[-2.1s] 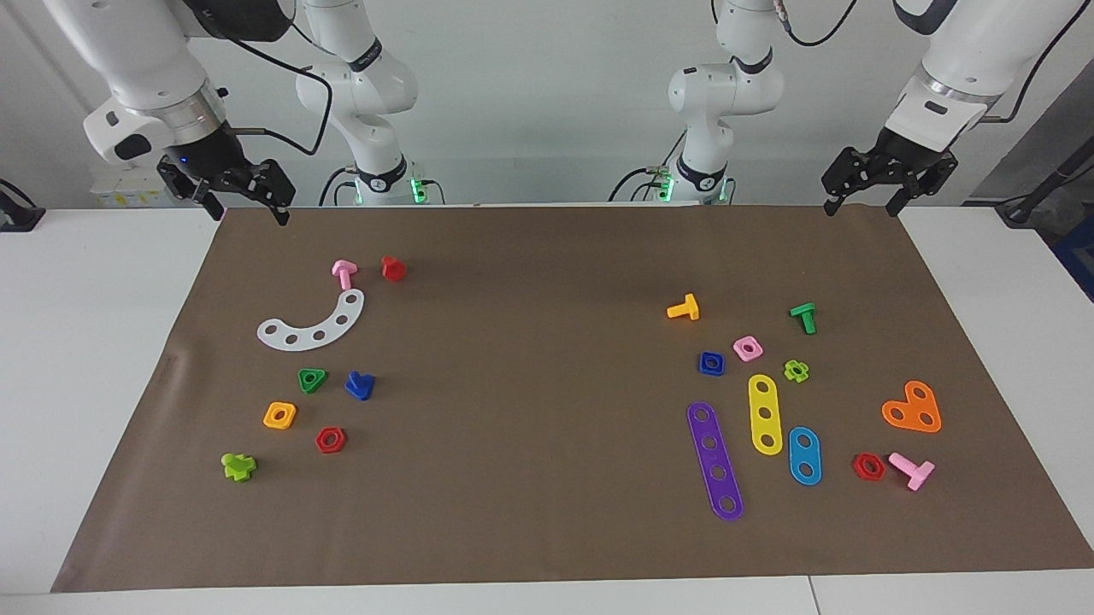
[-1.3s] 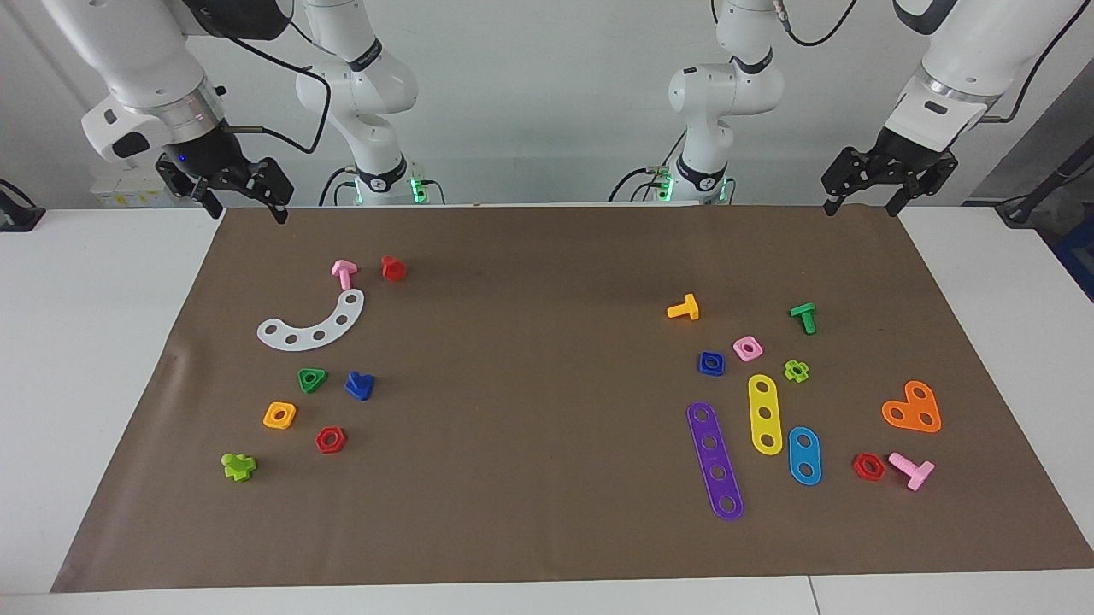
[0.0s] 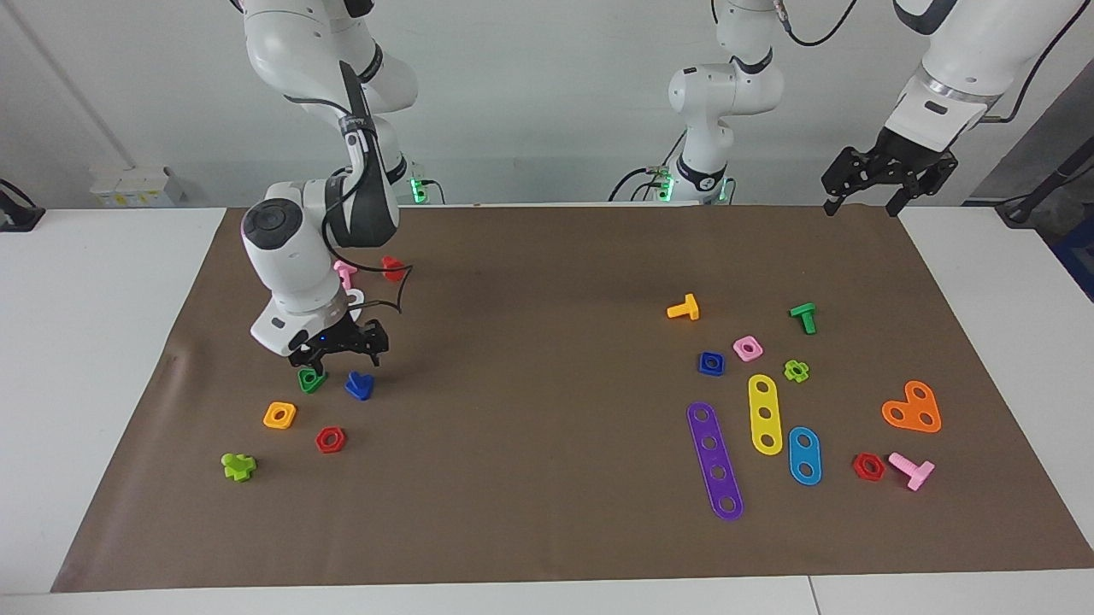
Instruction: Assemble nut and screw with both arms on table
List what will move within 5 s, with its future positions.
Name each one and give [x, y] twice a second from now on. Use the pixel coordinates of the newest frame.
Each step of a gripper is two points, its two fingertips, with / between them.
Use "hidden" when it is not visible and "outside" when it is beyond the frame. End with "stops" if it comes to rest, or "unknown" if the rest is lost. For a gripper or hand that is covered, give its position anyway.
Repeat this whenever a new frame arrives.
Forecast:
blue screw: [359, 384] [359, 384] [359, 384] [357, 386] [380, 381] [455, 364] [531, 349] [562, 344] [556, 351] stops
robot's right gripper: [322, 372]/[374, 363] [326, 375]/[367, 365] [334, 384]/[367, 376] [349, 384]/[359, 382] [355, 381]/[365, 380] [450, 358]/[461, 357] [536, 342]/[546, 341] [559, 343]/[568, 343] [552, 347]/[561, 346] [517, 334]/[566, 335] [371, 312]/[427, 319]

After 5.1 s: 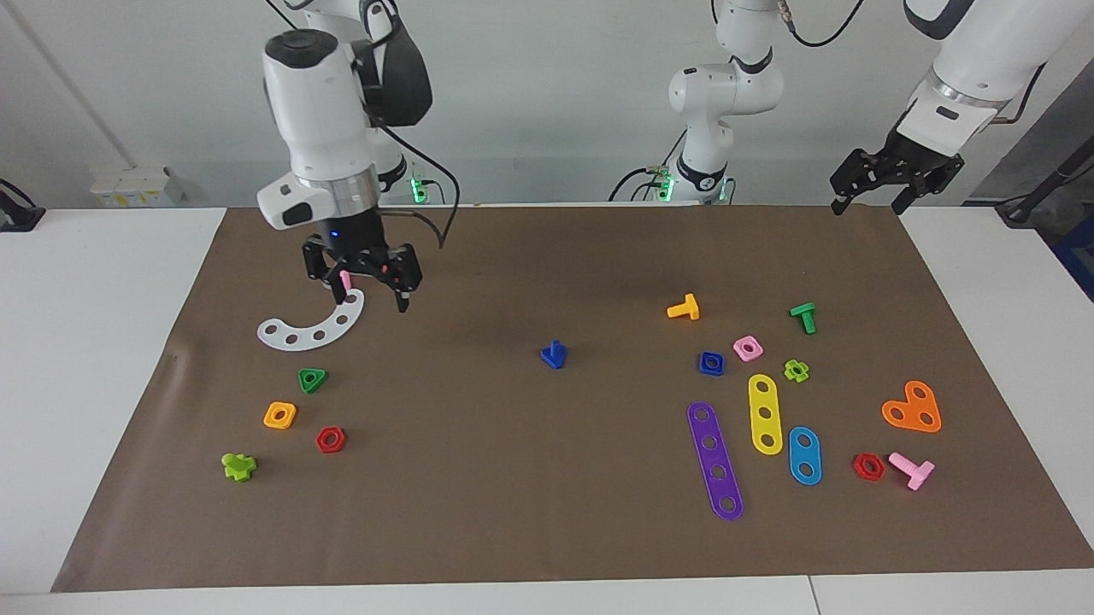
blue square nut: [711, 362] [711, 362] [711, 362] [711, 362] [711, 362] [711, 362] [713, 363] [697, 362] [638, 352] [562, 340] [555, 340]
robot's left gripper: [840, 209]/[897, 207] [815, 233]/[872, 233] [788, 250]/[842, 251] [733, 314]/[781, 317] [712, 349]/[758, 353] [690, 362]/[733, 368] [700, 366]/[725, 369] [701, 365]/[725, 366] [599, 352]/[623, 350] [543, 343]/[567, 341] [547, 346]/[569, 344]
robot's right gripper: [343, 301]/[401, 309] [235, 226]/[298, 234] [229, 201]/[293, 206] [246, 209]/[307, 214] [243, 204]/[305, 207] stops

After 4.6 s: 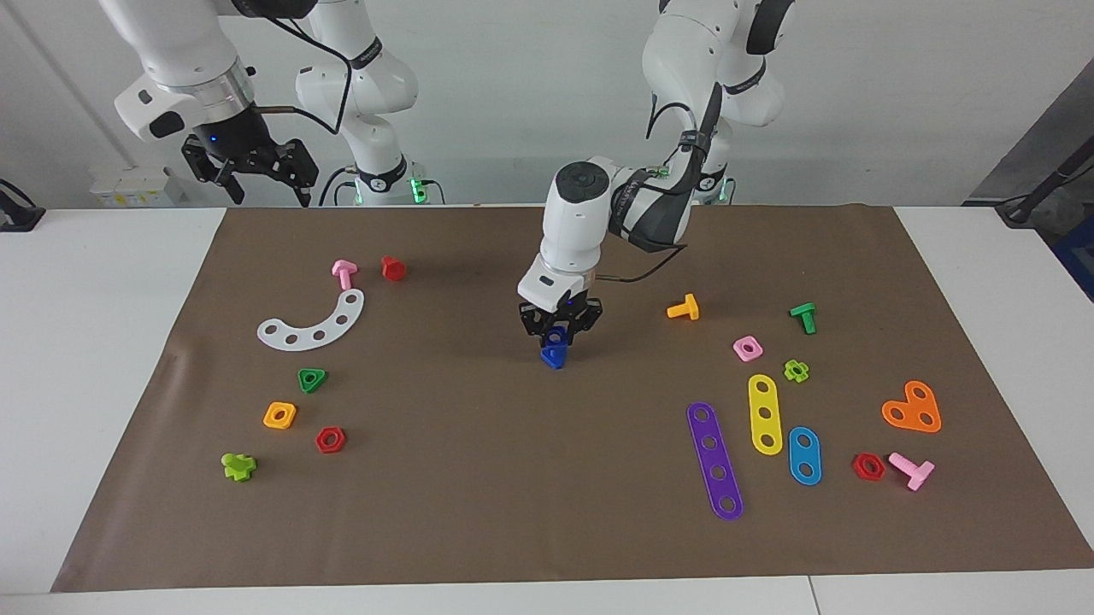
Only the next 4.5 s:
robot's left gripper: [544, 344]/[567, 342] [546, 346]/[568, 344] [544, 347]/[567, 345] [537, 346]/[574, 343] [561, 339]/[610, 336] [680, 328]/[734, 327] [794, 269]/[851, 268] [853, 227]/[915, 227] stops

